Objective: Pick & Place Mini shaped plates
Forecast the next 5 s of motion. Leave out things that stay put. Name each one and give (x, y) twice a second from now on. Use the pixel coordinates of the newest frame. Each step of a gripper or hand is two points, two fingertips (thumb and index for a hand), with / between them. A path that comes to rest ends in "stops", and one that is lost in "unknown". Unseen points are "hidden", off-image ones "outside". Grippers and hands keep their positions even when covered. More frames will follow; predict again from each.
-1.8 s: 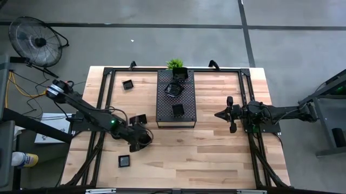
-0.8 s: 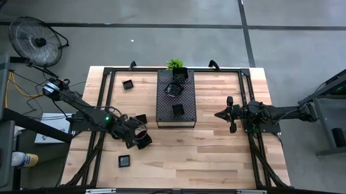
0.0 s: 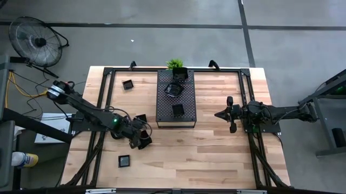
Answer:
black square bowl: (143, 141) (143, 141) (143, 141) (143, 141) (144, 138) (147, 128) (162, 98) (174, 80) (177, 73) stops
human hand with ring: outside outside outside outside outside outside outside (161, 183)/(149, 182) (162, 172)/(149, 171) (163, 164)/(151, 162) (164, 163)/(152, 160)
robot's left gripper: (137, 130)/(140, 136) (137, 131)/(139, 137) (138, 133)/(139, 137) (138, 136)/(138, 136) (139, 140)/(139, 140) (140, 119)/(140, 119) (158, 89)/(158, 89) (171, 75)/(171, 75) (175, 68)/(175, 68) (175, 64)/(175, 64) (174, 65)/(174, 65)

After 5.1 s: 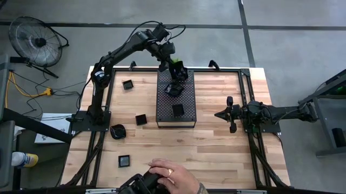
human hand with ring: (164, 163)/(152, 160) (165, 164)/(153, 161) (166, 164)/(154, 161) (163, 169)/(152, 166) (156, 182)/(146, 178) outside outside outside outside outside outside
robot's left gripper: (174, 65)/(174, 65) (172, 67)/(172, 67) (172, 67)/(172, 67) (173, 66)/(173, 68) (168, 67)/(168, 69) (145, 82)/(145, 85) (132, 104)/(132, 106) (134, 97)/(134, 100) (131, 91)/(133, 97) (128, 86)/(130, 91) (128, 85)/(129, 91)

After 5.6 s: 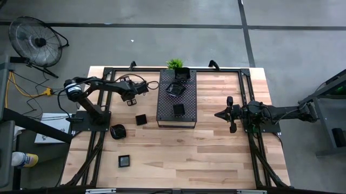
small black square plate: hidden hidden hidden hidden hidden hidden hidden (154, 101) (162, 107) (170, 109) (174, 108)
robot's left gripper: (127, 85)/(129, 91) (126, 85)/(128, 90) (127, 87)/(128, 90) (127, 89)/(128, 90) (127, 89)/(127, 89) (127, 92)/(127, 92) (134, 99)/(134, 99) (146, 101)/(146, 101) (159, 109)/(159, 109) (165, 111)/(165, 111) (172, 104)/(172, 104)

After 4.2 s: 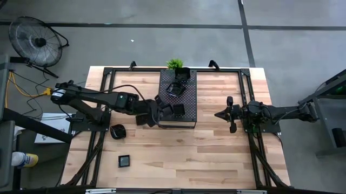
small black square plate: (167, 110) (171, 109) (175, 107) (177, 108) stops
robot's left gripper: (162, 109)/(162, 109) (169, 108)/(169, 108) (174, 104)/(174, 104) (174, 105)/(174, 105) (174, 105)/(174, 105) (175, 106)/(173, 106) (176, 103)/(173, 104) (176, 102)/(173, 104) (172, 100)/(169, 101) (154, 99)/(151, 101) (138, 110)/(136, 114)

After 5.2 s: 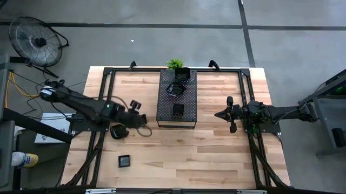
robot's left gripper: (140, 116)/(138, 120) (140, 124)/(139, 127) (144, 123)/(143, 127) (143, 123)/(142, 130) (143, 120)/(142, 127) (141, 118)/(141, 125) (140, 118)/(141, 125) (140, 120)/(140, 126) (140, 122)/(140, 125) stops

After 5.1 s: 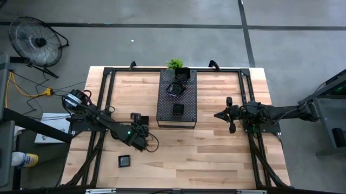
small black square plate: (144, 121) (144, 117) (145, 113) (155, 110) (170, 113) (173, 112) (175, 111) (176, 110) (178, 108) stops
robot's left gripper: (142, 124)/(142, 124) (137, 120)/(137, 120) (140, 116)/(140, 116) (151, 112)/(151, 113) (166, 111)/(166, 112) (168, 111)/(167, 111) (166, 108)/(166, 109) (169, 104)/(168, 104) (174, 105)/(174, 105) stops

